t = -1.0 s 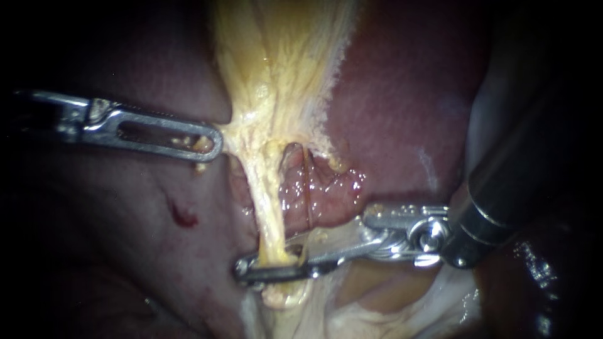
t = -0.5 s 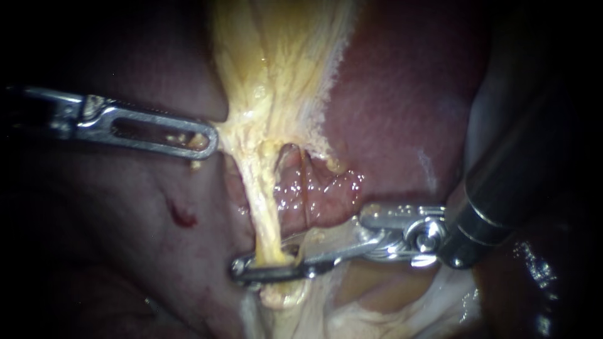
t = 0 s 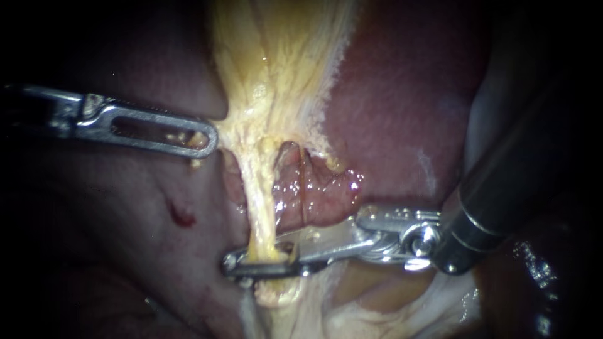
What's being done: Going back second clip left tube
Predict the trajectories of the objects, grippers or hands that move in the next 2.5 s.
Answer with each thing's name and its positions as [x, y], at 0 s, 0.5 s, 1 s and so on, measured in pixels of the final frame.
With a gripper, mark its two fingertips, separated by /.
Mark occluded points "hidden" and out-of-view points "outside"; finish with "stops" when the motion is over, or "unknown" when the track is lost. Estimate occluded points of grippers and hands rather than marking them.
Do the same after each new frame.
left gripper: [217, 137]/[213, 143] [216, 137]/[213, 143] [216, 137]/[212, 143] [216, 137]/[212, 143] [219, 139]/[215, 144] [249, 150]/[244, 156]
right gripper: [225, 259]/[227, 272] [239, 235]/[237, 267] [253, 212]/[247, 262] [301, 186]/[300, 243] [352, 168]/[356, 228] [371, 163]/[376, 224]

